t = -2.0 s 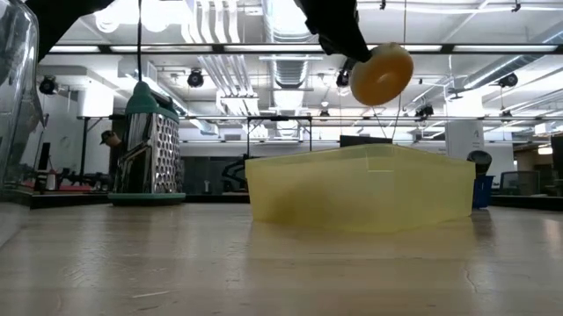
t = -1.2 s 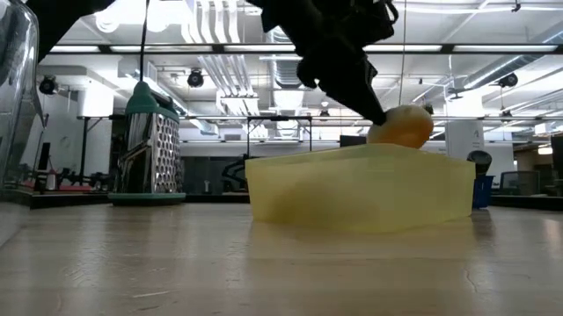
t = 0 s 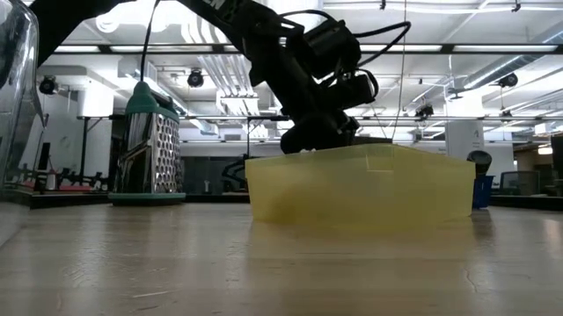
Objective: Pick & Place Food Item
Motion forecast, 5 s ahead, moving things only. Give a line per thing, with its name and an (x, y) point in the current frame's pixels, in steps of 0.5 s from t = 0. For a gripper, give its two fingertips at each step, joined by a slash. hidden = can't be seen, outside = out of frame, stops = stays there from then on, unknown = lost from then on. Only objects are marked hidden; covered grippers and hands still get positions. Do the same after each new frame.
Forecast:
robot's left gripper: (364, 183)/(364, 183) (366, 182)/(364, 184) (368, 181)/(363, 185) (372, 175)/(368, 179) (376, 144)/(372, 144) (366, 40)/(363, 34) (334, 3)/outside (310, 1)/outside outside outside (136, 8)/(123, 1)

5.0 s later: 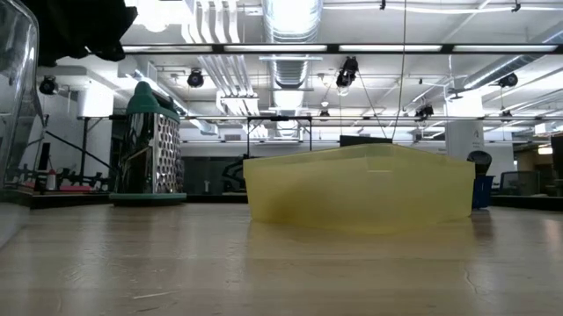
robot's left gripper: (136, 8)/(123, 1) (124, 12)/(113, 9) (137, 39)/(130, 38) stops
robot's right gripper: outside outside outside outside outside outside outside outside outside outside (474, 17)/(456, 34)

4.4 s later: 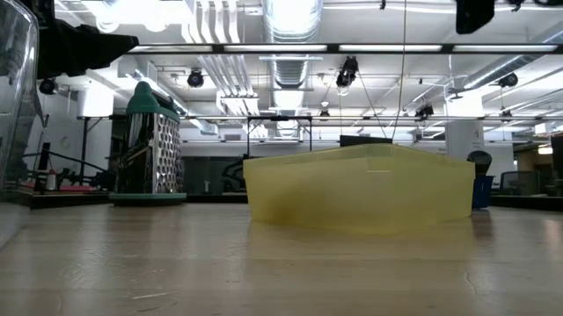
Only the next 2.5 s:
robot's right gripper: outside (471, 11)/(454, 29) (475, 23)/(459, 40) (474, 36)/(458, 49) stops

